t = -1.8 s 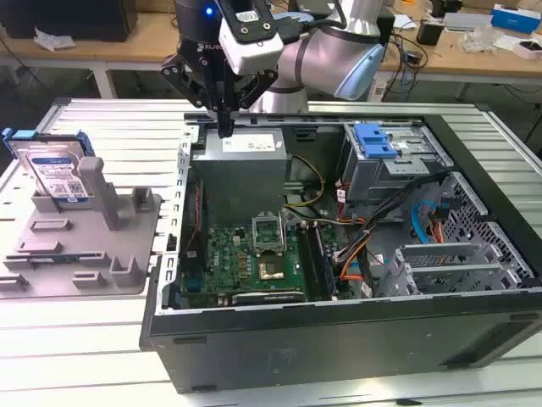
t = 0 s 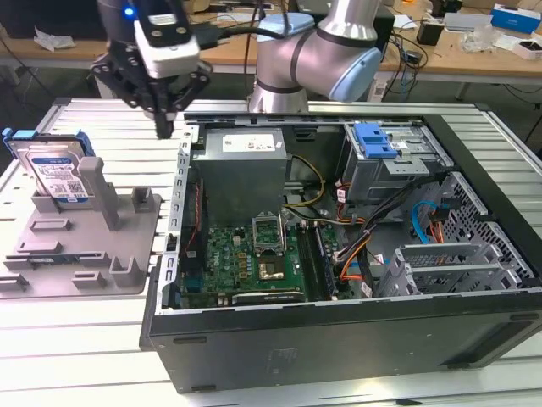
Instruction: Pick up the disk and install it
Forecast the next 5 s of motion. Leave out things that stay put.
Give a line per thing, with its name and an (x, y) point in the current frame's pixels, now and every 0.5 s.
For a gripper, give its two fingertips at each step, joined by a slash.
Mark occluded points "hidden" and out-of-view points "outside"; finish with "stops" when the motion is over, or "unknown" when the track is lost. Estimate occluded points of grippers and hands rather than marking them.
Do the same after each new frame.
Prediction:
gripper: (166, 135)/(166, 135) (133, 135)/(133, 135) (115, 133)/(115, 133) (98, 130)/(98, 130) (85, 127)/(84, 127) (68, 122)/(68, 122) (57, 119)/(57, 119) (46, 116)/(45, 116) (37, 113)/(37, 113) stops

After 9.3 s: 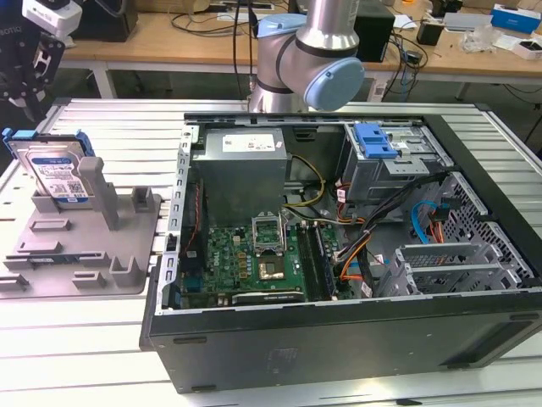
gripper: (34, 119)/(34, 119) (34, 120)/(34, 120) (35, 121)/(34, 121) (36, 121)/(36, 121) (37, 122)/(37, 122) (38, 123)/(37, 123) (38, 123)/(38, 123) (38, 123)/(38, 123) (38, 123)/(38, 123) (44, 115)/(36, 125) (47, 110)/(34, 127)

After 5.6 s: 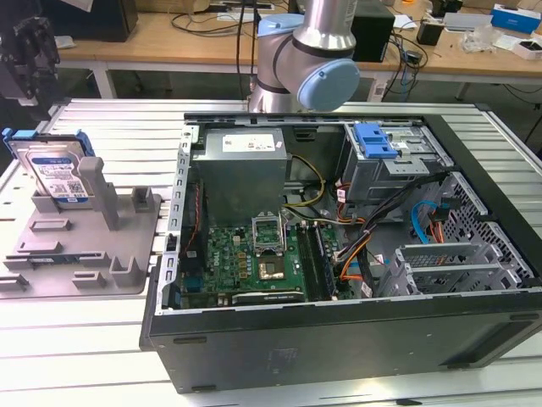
gripper: (52, 101)/(39, 119) (39, 106)/(26, 124) (35, 111)/(22, 130) (35, 114)/(23, 133) (31, 117)/(19, 136) (31, 119)/(18, 138) (32, 121)/(18, 140) (32, 124)/(19, 143) (33, 126)/(20, 145) stops

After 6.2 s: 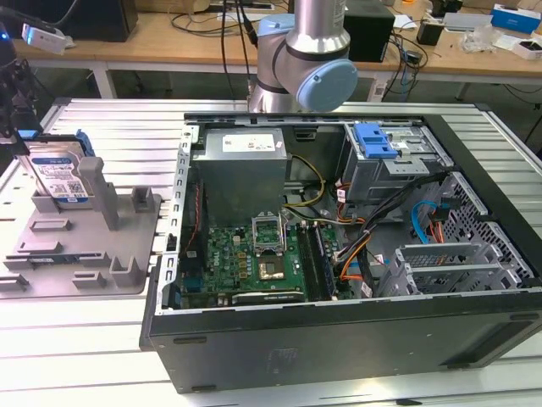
gripper: (32, 135)/(19, 154) (33, 136)/(20, 155) (32, 141)/(23, 154) (33, 142)/(24, 156) (33, 143)/(24, 157) (34, 144)/(25, 158) stops

